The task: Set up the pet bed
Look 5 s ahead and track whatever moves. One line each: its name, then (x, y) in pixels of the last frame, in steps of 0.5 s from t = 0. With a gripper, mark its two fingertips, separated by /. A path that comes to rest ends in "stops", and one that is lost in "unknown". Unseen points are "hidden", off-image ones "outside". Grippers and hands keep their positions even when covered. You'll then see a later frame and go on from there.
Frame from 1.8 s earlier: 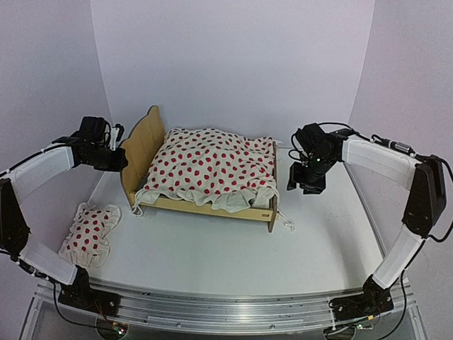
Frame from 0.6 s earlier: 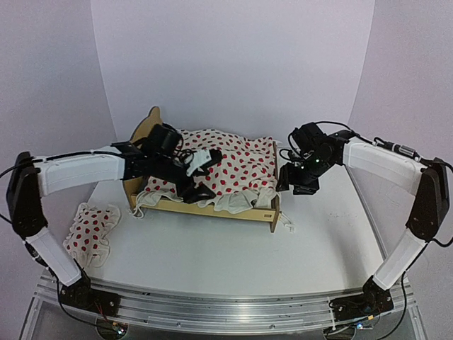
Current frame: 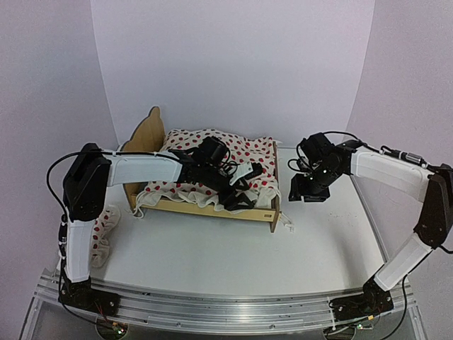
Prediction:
robot's left gripper: (248, 190)/(252, 208) (252, 193)/(253, 194) (240, 174)/(240, 174) (232, 168)/(232, 168) (228, 162)/(228, 163) (226, 165)/(226, 165) (226, 170)/(226, 171) (225, 166)/(225, 167) (225, 165)/(225, 166) stops
robot's right gripper: (290, 199)/(304, 200) (292, 217)/(301, 215) (290, 218)/(293, 218) (301, 204)/(301, 204) (301, 191)/(301, 191) (282, 247)/(286, 248) (280, 237)/(289, 235) (252, 220)/(259, 218) (253, 223)/(258, 222) (257, 223)/(260, 222) (263, 200)/(263, 200)

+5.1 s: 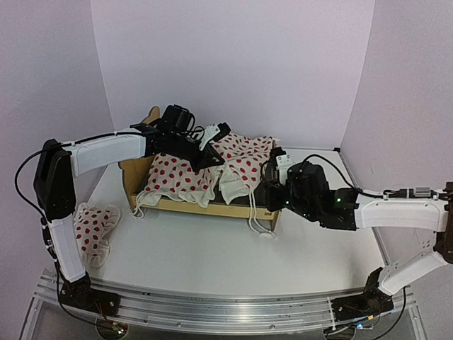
robot's right gripper: (265, 185)/(265, 185) (257, 215)/(263, 212) (256, 225)/(264, 221) (252, 219)/(258, 216) (257, 216)/(257, 216) (268, 188)/(268, 188) (264, 172)/(264, 172) (250, 183)/(250, 183) (255, 196)/(255, 196) (257, 194)/(257, 194) (254, 201)/(254, 201)

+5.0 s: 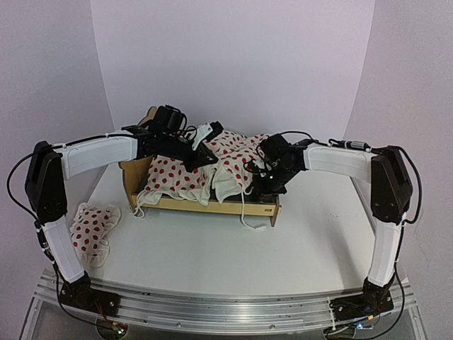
robot's left gripper: (216, 160)/(216, 161) (216, 161)/(216, 161) (215, 163)/(216, 163) (220, 171)/(221, 171) (223, 172)/(223, 172) (223, 172)/(223, 173) (223, 172)/(223, 172) (223, 172)/(223, 172) (223, 172)/(223, 172) (225, 174)/(225, 174) (226, 181)/(226, 181)
robot's right gripper: (254, 201)/(254, 201) (246, 204)/(246, 204) (248, 209)/(253, 209) (257, 189)/(269, 188) (260, 241)/(269, 233) (254, 229)/(263, 225) (253, 220)/(264, 217) (255, 212)/(263, 211) (260, 211)/(260, 211) (267, 218)/(267, 218) (255, 216)/(262, 214)

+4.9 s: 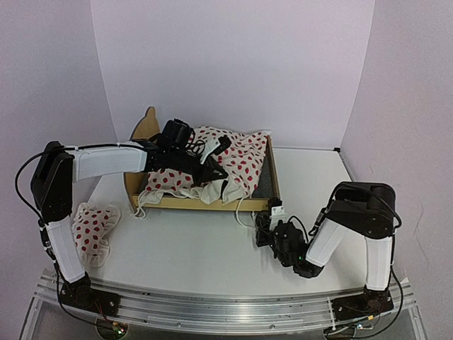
robot's left gripper: (226, 176)/(227, 176) (226, 181)/(226, 182) (226, 181)/(226, 182) (226, 181)/(226, 182) (233, 178)/(233, 178) (245, 174)/(245, 174) (239, 184)/(238, 199) (255, 184)/(251, 200) (273, 195)/(268, 213) (278, 199)/(275, 216) (280, 202)/(280, 203)
robot's right gripper: (258, 217)/(263, 216) (250, 215)/(259, 213) (252, 218)/(262, 216) (260, 215)/(261, 215) (271, 225)/(271, 225) (288, 237)/(288, 237) (301, 230)/(301, 230) (297, 219)/(297, 219) (280, 208)/(281, 208) (279, 194)/(279, 194) (281, 191)/(284, 191)

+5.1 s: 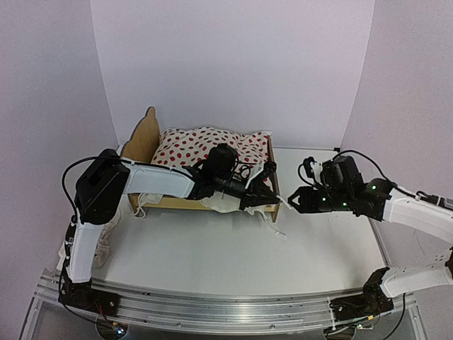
robot's left gripper: (278, 200)/(278, 201) (267, 189)/(267, 189) (267, 183)/(267, 183) (267, 192)/(267, 193) (264, 222)/(262, 233) (267, 212)/(264, 232) (272, 216)/(271, 223) (264, 219)/(264, 219) (255, 226)/(255, 226) (254, 225)/(254, 225) (251, 221)/(250, 222)
robot's right gripper: (289, 201)/(298, 201) (282, 240)/(297, 233) (280, 237)/(280, 237) (283, 228)/(283, 228) (287, 222)/(287, 222) (277, 223)/(277, 223) (271, 220)/(271, 220) (272, 238)/(283, 234) (261, 246)/(270, 240) (265, 244)/(266, 243) (261, 243)/(266, 237)

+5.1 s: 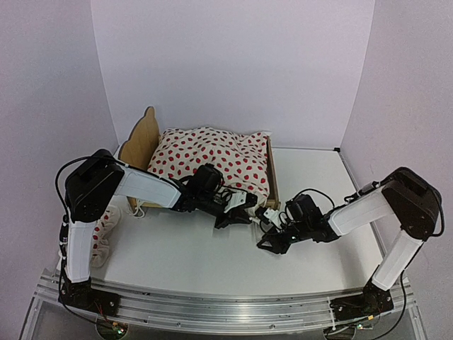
robot's left gripper: (250, 222)/(250, 222) (249, 225)/(249, 227) (257, 226)/(256, 237) (270, 204)/(275, 208) (259, 204)/(265, 208) (254, 195)/(259, 199) (251, 197)/(257, 201) (255, 196)/(255, 197) (256, 202)/(256, 202) (255, 201)/(255, 202) (251, 202)/(255, 208)
robot's right gripper: (259, 245)/(264, 239) (269, 243)/(269, 242) (275, 223)/(275, 223) (281, 212)/(281, 212) (280, 210)/(280, 210) (277, 212)/(277, 212) (273, 209)/(273, 209) (270, 207)/(270, 207) (263, 205)/(263, 205) (252, 205)/(252, 205) (241, 197)/(241, 197)

